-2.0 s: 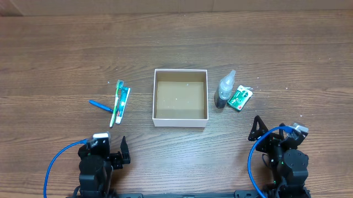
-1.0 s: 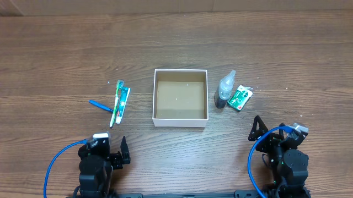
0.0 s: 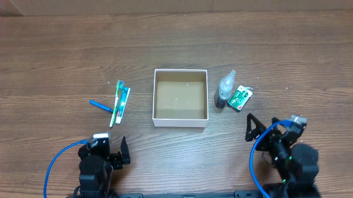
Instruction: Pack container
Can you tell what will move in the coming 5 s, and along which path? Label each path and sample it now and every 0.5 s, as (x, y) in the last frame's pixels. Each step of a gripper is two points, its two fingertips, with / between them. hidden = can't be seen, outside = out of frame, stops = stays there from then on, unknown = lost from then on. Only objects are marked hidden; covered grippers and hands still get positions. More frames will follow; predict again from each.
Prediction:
white cardboard box: (180, 98) (180, 98) (180, 98) (180, 98) (180, 98) (180, 98) (180, 98) (180, 98) (182, 92) stops
clear pump bottle: (224, 90) (224, 90) (224, 90) (224, 90) (224, 93) (225, 95) (228, 89) (191, 81) (189, 77) (191, 81) (191, 81)
robot's right gripper: (250, 115)/(273, 118) (238, 67)/(264, 71) (217, 79)/(240, 85) (220, 81)/(234, 85) (223, 84)/(233, 86) (228, 84)/(234, 85) (232, 64)/(238, 65) (192, 56)/(198, 56) (190, 64)/(199, 62) (188, 70)/(210, 67) (234, 58)/(264, 68)

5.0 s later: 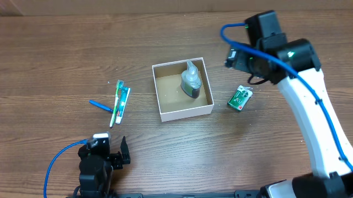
white cardboard box: (183, 90) (183, 90) (183, 90) (183, 90) (183, 90) (183, 90) (179, 90) (175, 90) stops
green soap packet: (240, 98) (240, 98) (236, 95) (227, 87) (185, 84) (173, 96) (170, 99) (167, 99) stops
robot's left gripper: (95, 141)/(123, 138) (95, 141)/(123, 138) (95, 141)/(123, 138) (95, 141)/(123, 138) (95, 141)/(123, 138) (95, 141)/(123, 138) (95, 141)/(123, 138) (95, 141)/(123, 138) (90, 133)/(120, 134) (102, 120)/(133, 126) (83, 86)/(116, 84)
robot's right gripper: (234, 58)/(264, 68) (234, 93)/(253, 104) (234, 99)/(244, 105) (230, 89)/(242, 93) (174, 92)/(185, 87) (173, 105)/(190, 98) (215, 82)/(231, 84) (202, 97)/(208, 98) (227, 81)/(247, 91) (241, 78)/(261, 93) (240, 79)/(261, 93)

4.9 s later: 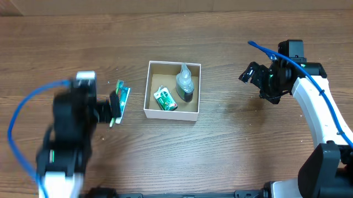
blue razor: (103, 107) (103, 107) (103, 107) (101, 111) (106, 107) (141, 70) (148, 79) (155, 88) stops
green toothbrush: (116, 103) (116, 103) (116, 103) (116, 103) (118, 102) (132, 96) (134, 97) stops
robot's left gripper: (80, 93)/(114, 91) (98, 96)/(125, 93) (87, 112)/(105, 98) (96, 115)/(105, 105) (101, 116)/(101, 116) (144, 68)/(145, 68) (160, 79)/(166, 79) (115, 84)/(132, 79) (119, 89)/(134, 85) (116, 101)/(131, 99) (119, 102)/(125, 102)

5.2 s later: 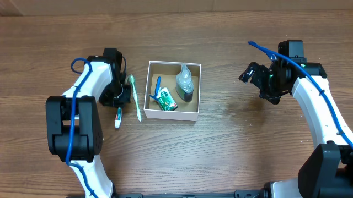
teal toothpaste tube: (119, 109) (152, 68) (172, 74) (176, 78) stops
green toothbrush: (136, 98) (136, 98) (136, 98) (135, 98) (141, 94) (157, 84) (157, 89) stops
robot's left gripper: (121, 106)/(121, 106) (152, 66)/(155, 66) (136, 79)/(142, 78) (129, 101)/(139, 97) (133, 87)/(133, 87) (157, 79)/(159, 79) (100, 75)/(132, 69) (57, 84)/(91, 69) stops
robot's right gripper: (240, 79)/(261, 93) (240, 79)/(261, 93) (240, 79)/(261, 93) (240, 79)/(261, 93) (240, 79)/(261, 93) (240, 79)/(261, 93) (240, 79)/(261, 93) (240, 79)/(261, 93) (262, 79)/(296, 79) (250, 126)/(279, 122) (245, 127)/(273, 122)

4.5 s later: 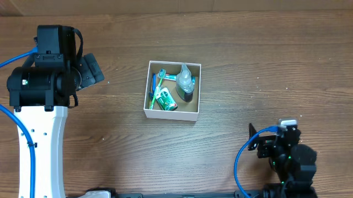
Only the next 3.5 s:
robot's left gripper: (57, 84)/(91, 69) (57, 84)/(91, 69) (56, 88)/(90, 72) (69, 119)/(101, 109) (85, 134)/(114, 128) stops

